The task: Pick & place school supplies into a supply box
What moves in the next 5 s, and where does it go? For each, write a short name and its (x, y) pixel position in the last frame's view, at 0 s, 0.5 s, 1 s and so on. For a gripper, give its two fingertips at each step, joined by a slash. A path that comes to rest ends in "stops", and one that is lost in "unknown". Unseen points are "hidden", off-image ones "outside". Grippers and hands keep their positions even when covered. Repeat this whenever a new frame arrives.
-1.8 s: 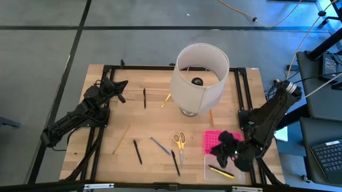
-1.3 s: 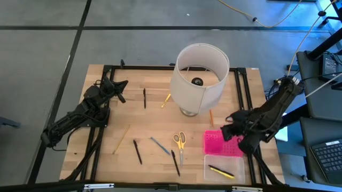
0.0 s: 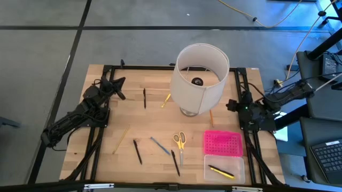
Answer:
orange pencil: (211, 112) (211, 112) (211, 112) (211, 112) (211, 112) (211, 112) (211, 112) (211, 111) (213, 110) (216, 109) (220, 110)
robot's right gripper: (226, 105)/(229, 105) (226, 103)/(229, 104) (227, 101)/(230, 102) (219, 108)/(222, 109) (214, 101)/(216, 102) (207, 97)/(210, 97) (208, 98)/(211, 98) (207, 99)/(209, 98) (208, 99)/(210, 98) (209, 98)/(209, 98) (211, 101)/(211, 101)

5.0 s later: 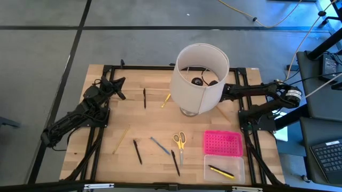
orange pencil: (220, 110) (222, 112) (224, 113) (226, 115) (226, 116) (226, 120) (227, 127) (229, 137) (228, 147) (229, 156) (232, 164)
robot's right gripper: (211, 101)/(211, 101) (210, 101)/(210, 101) (211, 104)/(212, 103) (217, 106)/(217, 105) (215, 108)/(215, 108) (213, 111)/(213, 111) (216, 118)/(217, 118) (216, 128)/(216, 128) (215, 138)/(215, 137) (213, 147)/(214, 146) (211, 154)/(211, 154)

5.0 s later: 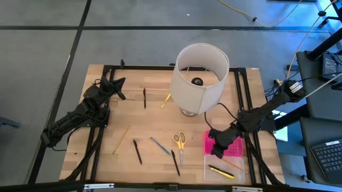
orange pencil: (232, 164) (226, 165) (223, 165) (221, 170) stops
robot's left gripper: (125, 78)/(125, 78) (125, 78)/(125, 78) (125, 78)/(125, 78) (124, 78)/(125, 78) (125, 78)/(125, 78) (125, 78)/(125, 78) (124, 77)/(125, 77) (129, 85)/(130, 88) (131, 87)/(131, 92) (134, 90)/(134, 95) (141, 91)/(144, 94)
robot's right gripper: (211, 154)/(211, 154) (209, 159)/(209, 158) (207, 160)/(207, 160) (209, 163)/(209, 161) (204, 157)/(204, 154) (212, 151)/(212, 148) (217, 131)/(216, 129) (217, 128)/(216, 126) stops

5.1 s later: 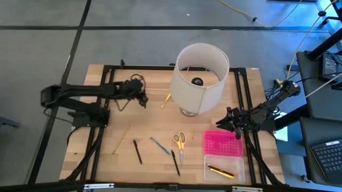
black pen: (145, 98) (145, 98) (145, 98) (145, 98) (144, 98) (147, 102) (165, 117) (178, 128) (189, 137) (192, 136) (193, 135)
robot's left gripper: (143, 91)/(146, 94) (140, 91)/(145, 93) (143, 91)/(147, 93) (143, 93)/(147, 95) (146, 94)/(147, 95) (149, 100)/(149, 100) (171, 116)/(171, 117) (184, 128)/(184, 129) (198, 135)/(198, 136) stops
robot's right gripper: (217, 126)/(216, 124) (217, 126)/(216, 124) (217, 127)/(216, 124) (217, 127)/(216, 124) (217, 127)/(216, 124) (217, 127)/(216, 124) (217, 127)/(216, 124) (218, 131)/(217, 128) (220, 144)/(217, 141) (211, 144)/(207, 137) (202, 142)/(200, 134)

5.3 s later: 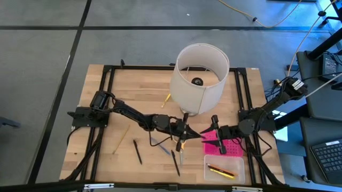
black pen: (194, 134) (192, 128) (192, 128) (191, 127) (191, 127) (193, 129) (199, 143) (205, 157) (218, 164) stops
robot's left gripper: (201, 136)/(201, 136) (199, 138)/(199, 138) (187, 125)/(187, 125) (176, 123)/(176, 123) (176, 123)/(176, 123) (176, 123)/(176, 123) (171, 123)/(171, 123) (168, 118)/(168, 118) (169, 116)/(169, 116) (172, 111)/(172, 111) (168, 105)/(169, 107)
robot's right gripper: (201, 141)/(200, 133) (200, 141)/(199, 135) (200, 128)/(201, 122) (198, 130)/(199, 125) (197, 131)/(198, 127) (198, 128)/(198, 127) (198, 132)/(198, 131) (213, 160)/(212, 159) (226, 168)/(226, 167) stops

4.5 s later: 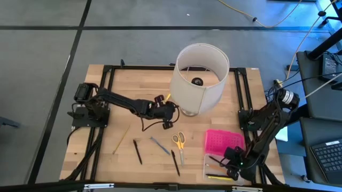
yellow utility knife: (166, 100) (166, 100) hidden hidden hidden hidden (173, 116) (177, 123) (183, 132) (185, 137) (185, 138)
robot's left gripper: (172, 111)/(172, 111) (168, 105)/(169, 107) (165, 105)/(167, 109) (165, 95)/(168, 98) (167, 95)/(170, 98) (168, 99)/(168, 100) (170, 115)/(170, 116) (187, 136)/(186, 138) (187, 135)/(187, 136) (187, 137)/(187, 138) (188, 138)/(188, 139)
robot's right gripper: (226, 167)/(226, 166) (227, 168)/(227, 166) (227, 168)/(228, 166) (226, 167)/(227, 165) (226, 167)/(227, 165) (226, 167)/(227, 165) (217, 164)/(217, 161) (206, 154)/(206, 149) (197, 145)/(199, 136) (192, 144)/(193, 135) (191, 143)/(191, 139)

